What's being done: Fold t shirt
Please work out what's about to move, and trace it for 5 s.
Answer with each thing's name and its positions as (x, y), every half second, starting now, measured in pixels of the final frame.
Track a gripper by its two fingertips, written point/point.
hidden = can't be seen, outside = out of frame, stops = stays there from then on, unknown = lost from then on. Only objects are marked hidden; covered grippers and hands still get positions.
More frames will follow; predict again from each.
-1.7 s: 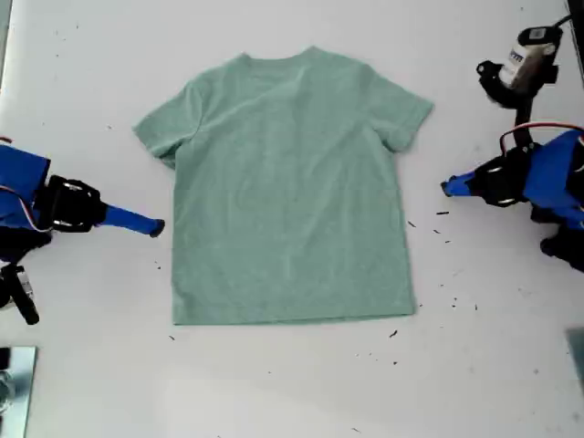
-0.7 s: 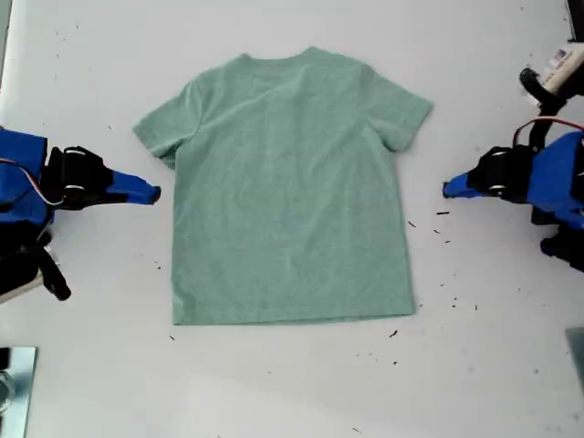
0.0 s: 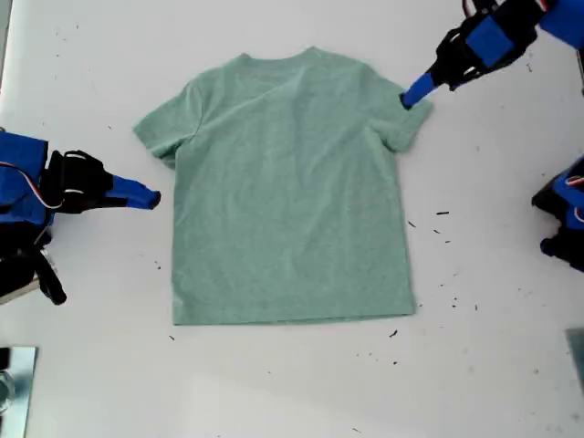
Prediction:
green t-shirt: (287, 185) (286, 185) (286, 185) (286, 185) (303, 178) (308, 177) (301, 183) stops
robot's left gripper: (148, 205)/(149, 205) (148, 205)/(149, 205) (148, 205)/(149, 205) (148, 205)/(149, 205) (148, 208)/(148, 207) (148, 209)/(148, 209) (148, 209)/(148, 209) (148, 209)/(150, 208) (147, 196)/(147, 196) (131, 67)/(131, 67) (142, 70)/(169, 71)
robot's right gripper: (448, 65)/(412, 77) (441, 87)/(413, 97) (445, 70)/(415, 82) (431, 74)/(402, 85) (438, 82)/(436, 82) (378, 52)/(376, 53) (311, 118)/(279, 126) (352, 71)/(323, 78) (468, 156)/(464, 157) stops

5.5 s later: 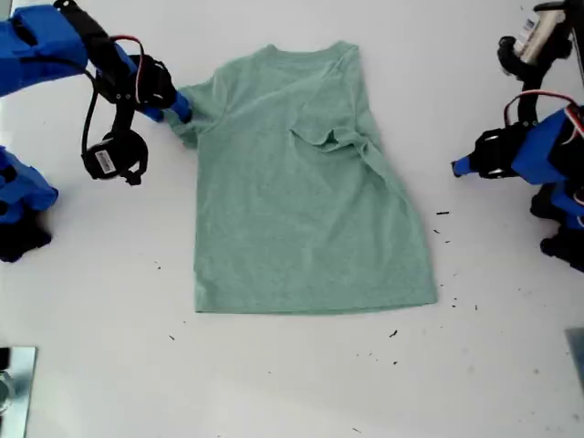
green t-shirt: (298, 184) (294, 184) (296, 187) (299, 189) (299, 189) (299, 189) (299, 189) (312, 188) (323, 188) (300, 186) (282, 186)
robot's left gripper: (157, 126)/(172, 127) (171, 58)/(171, 58) (277, 123)/(280, 124) (261, 80)/(269, 82) (144, 207)/(144, 207) (146, 204)/(147, 204) stops
robot's right gripper: (462, 156)/(459, 156) (462, 157)/(459, 157) (462, 161)/(458, 161) (461, 162)/(458, 162) (464, 166)/(461, 166) (437, 165)/(394, 175) (423, 203)/(384, 215) (421, 206)/(395, 212) (432, 195)/(430, 196) (360, 189)/(359, 189) (290, 230)/(260, 238)

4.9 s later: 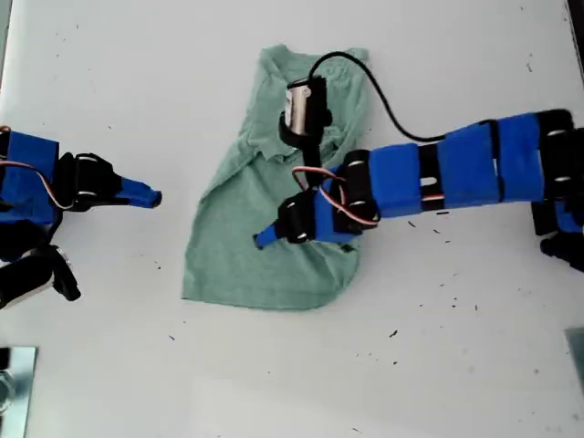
green t-shirt: (281, 185) (285, 192) (289, 194) (289, 194) (289, 194) (289, 194) (285, 195) (271, 196) (284, 193) (282, 189) (277, 185)
robot's left gripper: (147, 203)/(147, 203) (148, 203)/(148, 203) (148, 203)/(148, 203) (148, 203)/(148, 203) (153, 203)/(153, 203) (173, 192)/(198, 204) (203, 204)/(220, 213) (191, 199)/(192, 200) (241, 188)/(241, 188) (300, 242)/(316, 250) (270, 175)/(291, 182)
robot's right gripper: (292, 228)/(266, 235) (296, 217)/(267, 228) (363, 198)/(337, 209) (458, 190)/(455, 190) (457, 182)/(454, 182) stops

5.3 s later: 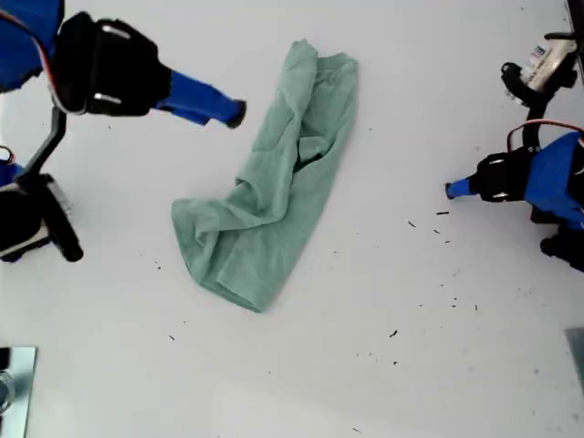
green t-shirt: (275, 183) (275, 183) (275, 183) (275, 183) (275, 183) (276, 184) (292, 192) (292, 210) (292, 221) (290, 184) (289, 146)
robot's left gripper: (210, 124)/(223, 127) (138, 219)/(138, 219) (141, 225)/(141, 225) (161, 173)/(161, 173) (162, 165)/(187, 176) (192, 219)/(216, 235) (248, 285)/(250, 287) (248, 333)/(250, 334) (269, 265)/(271, 266) (276, 171)/(299, 177) (206, 16)/(236, 2)
robot's right gripper: (456, 184)/(453, 184) (456, 184)/(453, 184) (456, 185)/(453, 185) (404, 192)/(401, 192) (298, 238)/(261, 251) (286, 253)/(254, 265) (297, 267)/(293, 269) (309, 304)/(304, 306) (309, 225)/(305, 227) (301, 140)/(282, 143) outside

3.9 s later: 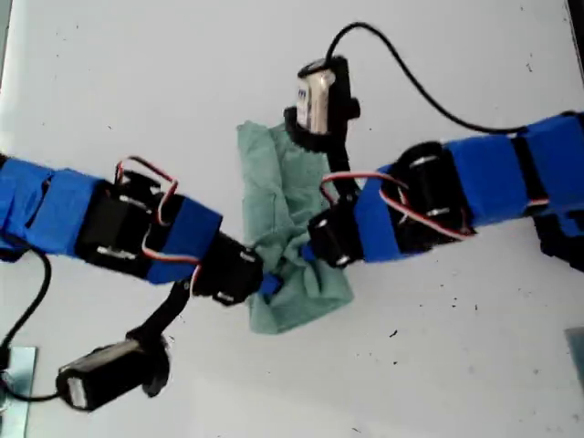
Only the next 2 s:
green t-shirt: (292, 226) (290, 189) (289, 151) (288, 136) (288, 136)
robot's left gripper: (265, 287)/(266, 288) (276, 178)/(291, 182) (214, 19)/(244, 6) (191, 107)/(203, 103) (148, 216)/(148, 216)
robot's right gripper: (309, 244)/(304, 246) (300, 150)/(287, 152) outside (429, 92)/(413, 87) (455, 185)/(452, 185)

